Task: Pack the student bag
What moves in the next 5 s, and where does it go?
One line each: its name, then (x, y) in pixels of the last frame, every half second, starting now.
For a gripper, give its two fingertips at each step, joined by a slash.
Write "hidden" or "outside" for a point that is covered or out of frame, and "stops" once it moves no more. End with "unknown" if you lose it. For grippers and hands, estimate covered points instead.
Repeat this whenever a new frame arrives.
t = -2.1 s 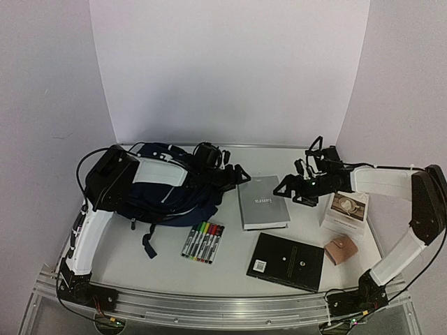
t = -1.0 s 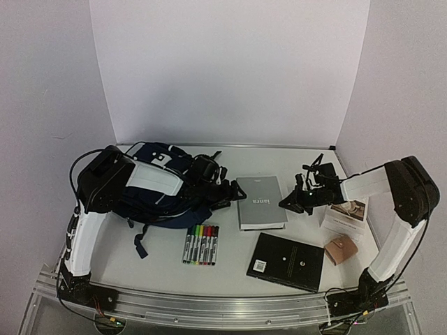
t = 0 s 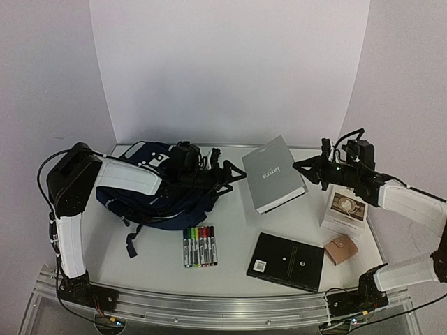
grey hardcover book: (275, 174) (272, 165) (270, 156) (267, 152) (266, 152) (272, 155) (275, 153) (276, 154) (277, 157) stops
left gripper: (247, 175)/(233, 189) (253, 167)/(239, 182) (259, 160)/(245, 174) (256, 155)/(251, 159) (255, 154)/(251, 158) (258, 157)/(254, 160) (260, 157)/(250, 169) (222, 167)/(210, 179) (193, 199)/(181, 204) (183, 203)/(175, 206) (175, 204)/(172, 206)
right gripper: (293, 165)/(296, 168) (294, 157)/(297, 160) (296, 149)/(299, 152) (295, 145)/(298, 155) (288, 152)/(303, 172) (283, 155)/(293, 167) (279, 155)/(283, 158) (281, 156)/(284, 158) (281, 159)/(285, 162) stops

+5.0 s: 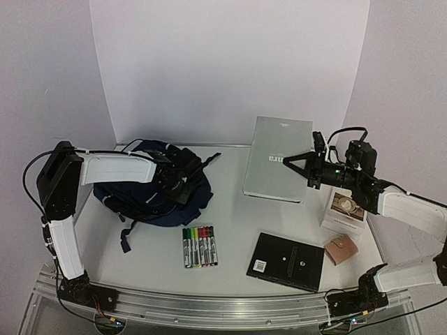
grey hardcover book: (278, 159) (278, 159) (255, 184) (225, 190) (194, 191) (194, 194) (194, 195) (188, 194) (180, 193) (172, 191) (169, 191)
navy blue backpack: (154, 184) (154, 182) (164, 184) (173, 189) (180, 194) (181, 194) (182, 194) (181, 194) stops
pack of coloured markers: (200, 246) (200, 246) (200, 246) (198, 248) (197, 250) (197, 250) (197, 250) (196, 250) (194, 251) stops
left gripper: (175, 204)/(172, 206) (172, 192)/(169, 193) (190, 162)/(188, 164) (201, 157)/(199, 159) (207, 160)/(205, 162) (201, 156)/(199, 158) (199, 155)/(196, 157) (194, 154)/(192, 156) (188, 153)/(186, 155) (182, 152)/(180, 154) (181, 153)/(179, 155)
right gripper: (283, 161)/(286, 164) (283, 161)/(286, 163) (258, 183)/(262, 186) (227, 188)/(232, 192) (197, 190)/(201, 193) (201, 182)/(215, 195) (209, 190)/(217, 197) (208, 186)/(218, 194) (206, 179)/(218, 189) (204, 172)/(219, 184) (242, 178)/(256, 191)

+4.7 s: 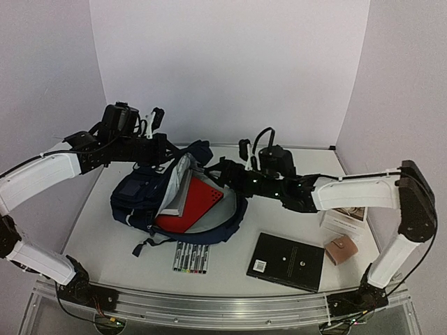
white book with coffee photo: (345, 211) (345, 211) (345, 211) (339, 208) (325, 200) (313, 198) (304, 197) (296, 193) (289, 198) (282, 212) (279, 215)
left gripper: (180, 151)/(178, 154) (181, 153)/(179, 156) (182, 155)/(180, 158) (188, 165)/(183, 169) (197, 179)/(185, 187) (201, 182)/(187, 193) (211, 184)/(196, 195) (231, 178)/(217, 190) (245, 175)/(230, 189) (252, 177)/(236, 190) (264, 205)/(246, 216)
right gripper: (204, 170)/(219, 183) (262, 182)/(275, 196) (319, 195)/(332, 208) (340, 202)/(352, 215) (329, 204)/(339, 215) (324, 202)/(330, 208) (320, 196)/(324, 200) (316, 184)/(320, 188) (310, 180)/(316, 186) (301, 187)/(313, 197) (299, 209)/(308, 216)

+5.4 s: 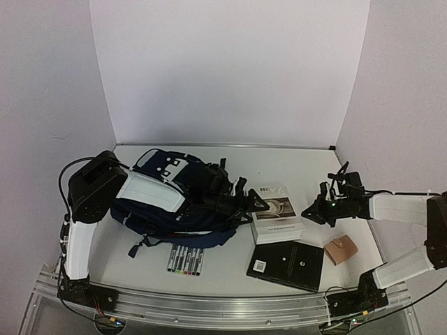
white book with coffee photo: (277, 215) (276, 215) (276, 215) (275, 214) (276, 209) (281, 192) (284, 170) (287, 160) (286, 159) (283, 154) (282, 156)
left gripper: (270, 208)/(253, 221) (270, 207)/(252, 220) (270, 207)/(252, 219) (270, 207)/(252, 219) (268, 204)/(251, 217) (267, 197)/(250, 210) (273, 183)/(257, 197) (281, 169)/(267, 185) (279, 163)/(265, 179) (275, 162)/(264, 174) (272, 167)/(265, 174)
right gripper: (301, 214)/(303, 216) (300, 217)/(304, 221) (300, 228)/(307, 236) (297, 228)/(301, 233) (300, 217)/(303, 220) (307, 195)/(310, 197) (314, 174)/(315, 177) (318, 163)/(319, 167) (315, 167)/(317, 171) (309, 168)/(314, 176) (299, 164)/(312, 181)

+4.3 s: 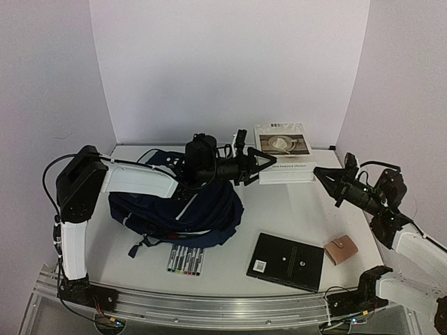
white book with coffee photo: (284, 154) (283, 155) (281, 156) (286, 155) (287, 156) (286, 164) (285, 170) (283, 175) (271, 187) (243, 207) (227, 210)
navy blue backpack: (176, 199) (176, 199) (176, 199) (176, 199) (176, 199) (176, 199) (177, 198) (177, 197) (184, 198) (198, 200) (200, 201)
left gripper: (277, 160)/(263, 174) (273, 165)/(265, 174) (270, 170)/(266, 174) (272, 169)/(267, 173) (272, 170)/(267, 174) (244, 174)/(230, 186) (226, 179)/(217, 187) (209, 183)/(204, 187) (199, 183)/(196, 184) (201, 177)/(198, 179) (204, 175)/(201, 177)
right gripper: (314, 170)/(315, 173) (303, 166)/(313, 178) (293, 163)/(311, 184) (297, 158)/(302, 163) (296, 156)/(300, 160) (295, 163)/(299, 166) (294, 167)/(297, 171) (292, 172)/(295, 176) (279, 183)/(283, 186) (251, 202)/(255, 205) (235, 205)/(239, 208)

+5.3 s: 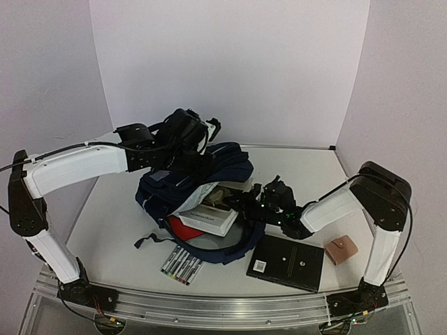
white book with coffee photo: (214, 203) (209, 206) (205, 209) (202, 210) (199, 209) (196, 201) (194, 194) stops
navy blue backpack: (200, 202) (200, 201) (200, 201) (197, 199) (193, 198) (187, 191) (183, 187) stops
left gripper: (212, 172)/(209, 174) (206, 167)/(204, 170) (200, 163)/(198, 165) (194, 160)/(192, 162) (188, 160)/(186, 162) (187, 154)/(185, 156) (191, 156)/(186, 162) (177, 171)/(165, 182) (170, 190)/(161, 199) (163, 208)/(157, 215) (161, 216)/(158, 221)
right gripper: (224, 201)/(228, 204) (223, 194)/(232, 207) (224, 197)/(234, 209) (225, 199)/(233, 208) (224, 193)/(232, 204) (243, 184)/(253, 199) (252, 190)/(259, 205) (239, 192)/(245, 207) (230, 201)/(237, 213) (220, 210)/(228, 219) (218, 214)/(223, 220)

